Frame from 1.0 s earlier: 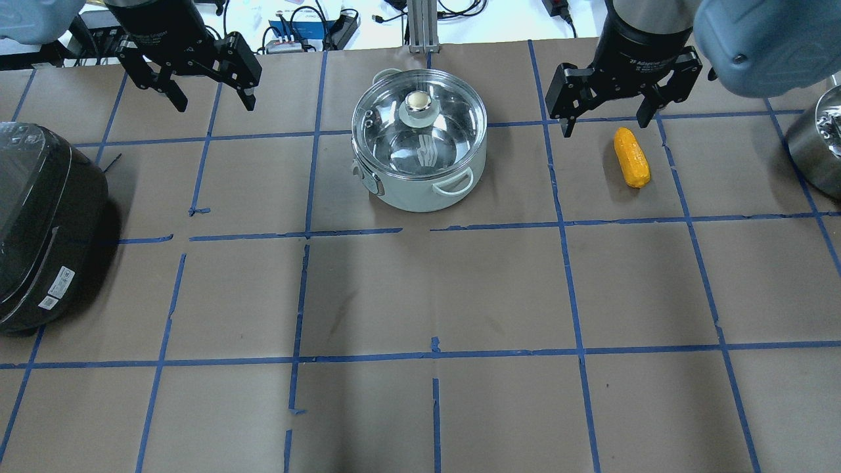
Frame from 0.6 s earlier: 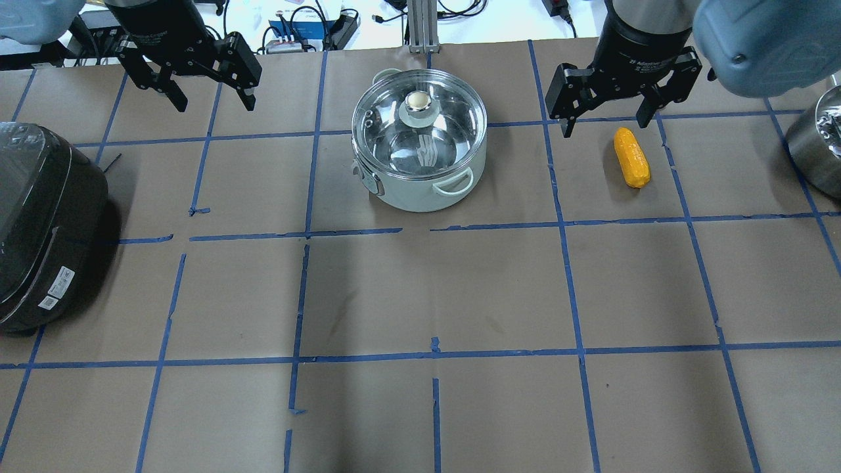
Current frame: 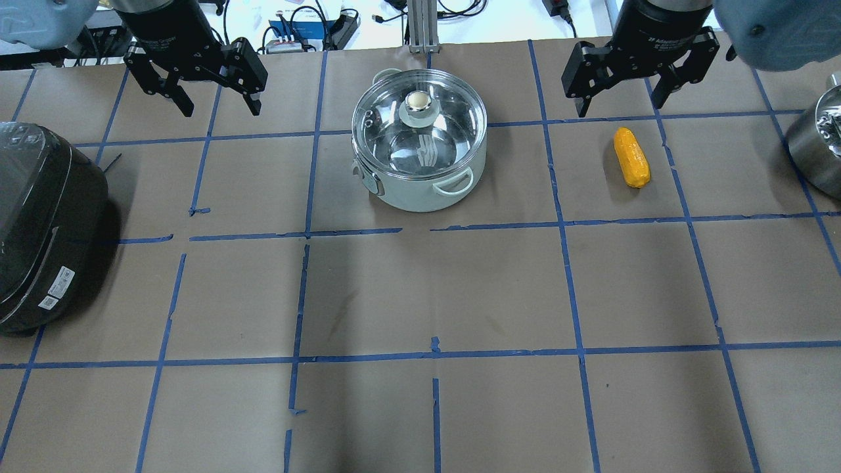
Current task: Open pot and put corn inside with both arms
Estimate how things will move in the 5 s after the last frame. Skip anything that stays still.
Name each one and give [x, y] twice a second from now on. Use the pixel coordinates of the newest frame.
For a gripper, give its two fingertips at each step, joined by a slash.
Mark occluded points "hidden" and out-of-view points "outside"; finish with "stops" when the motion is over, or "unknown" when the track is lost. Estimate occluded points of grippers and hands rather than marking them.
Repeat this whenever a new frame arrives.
glass pot lid: [419, 122] [419, 122] [419, 122] [419, 122] [420, 122] [415, 118] [385, 104] [313, 97] [268, 127] [248, 147] [251, 165]
yellow corn cob: [632, 156] [632, 156] [632, 156] [632, 156] [640, 140] [634, 108] [579, 85] [507, 97] [449, 129] [424, 145] [424, 145]
robot's left gripper: [212, 118]/[273, 114] [335, 120]/[388, 115] [394, 105]/[445, 98] [400, 107]/[449, 101] [403, 108]/[440, 104] [404, 101]/[431, 98] [333, 74]/[362, 70] [239, 75]/[266, 72] [235, 111]/[260, 109] [231, 138]/[254, 136] [232, 153]/[259, 150]
robot's right gripper: [605, 104]/[672, 97] [638, 111]/[688, 101] [615, 142]/[656, 134] [613, 161]/[643, 156] [628, 137]/[647, 134] [615, 97]/[638, 95] [531, 82]/[553, 79] [442, 99]/[463, 97] [414, 130]/[434, 127] [416, 145]/[435, 142] [408, 136]/[444, 131]

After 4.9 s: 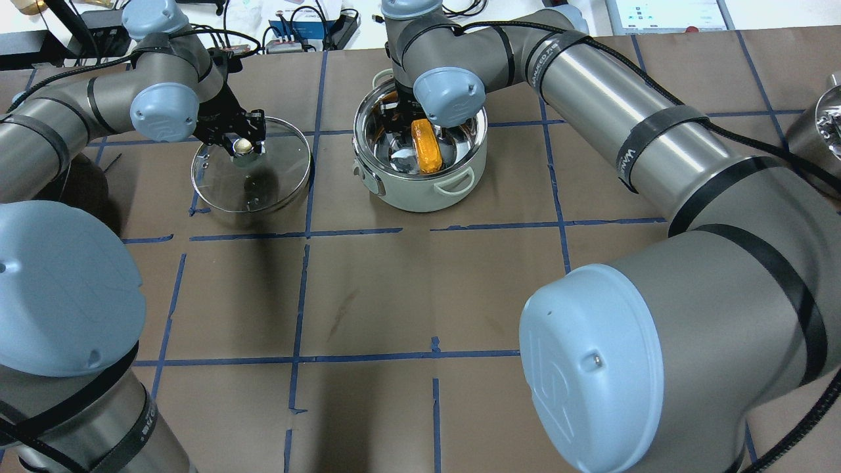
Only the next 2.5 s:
robot's left gripper: [233, 151]/[258, 149] [212, 137]/[257, 133] [195, 109]/[249, 106] [215, 101]/[275, 103] [220, 111]/[279, 113] [217, 111]/[276, 112]
robot's right gripper: [409, 139]/[442, 134] [432, 105]/[483, 99] [534, 99]/[597, 94] [574, 141]/[645, 138] stops

